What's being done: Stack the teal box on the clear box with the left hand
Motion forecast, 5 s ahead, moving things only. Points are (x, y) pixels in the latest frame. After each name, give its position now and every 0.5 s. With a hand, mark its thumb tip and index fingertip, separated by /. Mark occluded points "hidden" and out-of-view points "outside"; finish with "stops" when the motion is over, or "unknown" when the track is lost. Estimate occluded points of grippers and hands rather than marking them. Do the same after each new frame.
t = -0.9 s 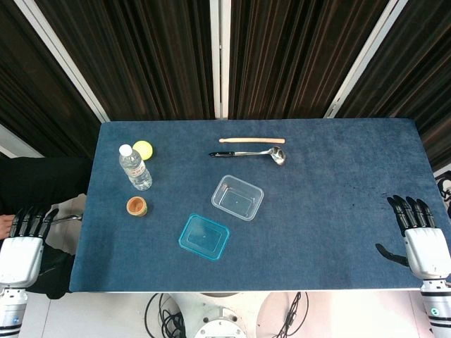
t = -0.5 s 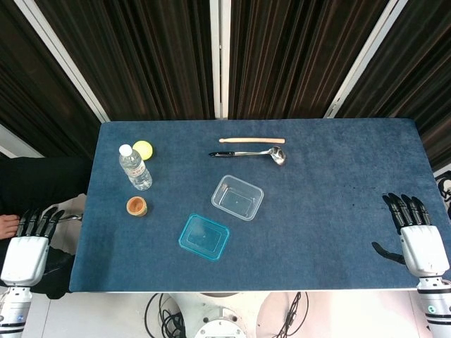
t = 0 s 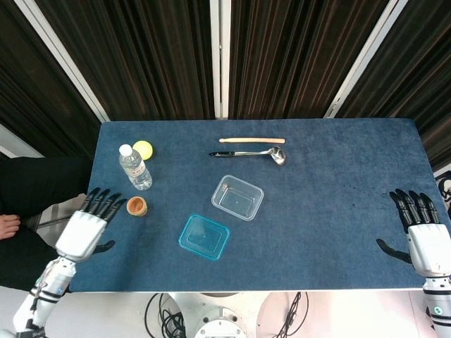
teal plastic lid: (204, 237) (204, 237) (204, 237) (204, 237) (204, 238) (203, 232) (215, 217) (234, 203) (239, 200) stops
left robot hand: (114, 242)/(126, 199) (162, 244)/(189, 206) (186, 258)/(216, 221) (187, 256)/(214, 220) (188, 254)/(213, 221) (186, 247)/(210, 213) (195, 230)/(222, 196) (216, 214)/(243, 184) (223, 210)/(248, 181) (226, 207)/(249, 178) (227, 208)/(251, 178)
right robot hand: (377, 240)/(390, 192) (378, 241)/(391, 194) (381, 244)/(395, 196) (382, 245)/(397, 198) (382, 245)/(398, 198) (383, 245)/(400, 199) (384, 246)/(402, 199) (384, 246)/(402, 199) (384, 246)/(402, 199) (385, 246)/(404, 199) (387, 247)/(406, 200)

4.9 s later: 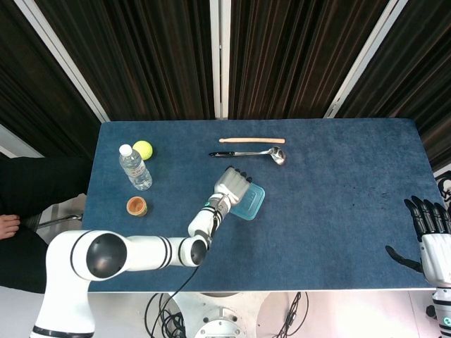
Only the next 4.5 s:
left robot hand: (228, 208)/(252, 179) (223, 211)/(250, 177) (220, 216)/(244, 181) (218, 220)/(238, 185) (216, 224)/(237, 188) (209, 239)/(233, 205) (210, 241)/(236, 208) (218, 243)/(245, 213) (222, 245)/(249, 216) (217, 241)/(243, 209)

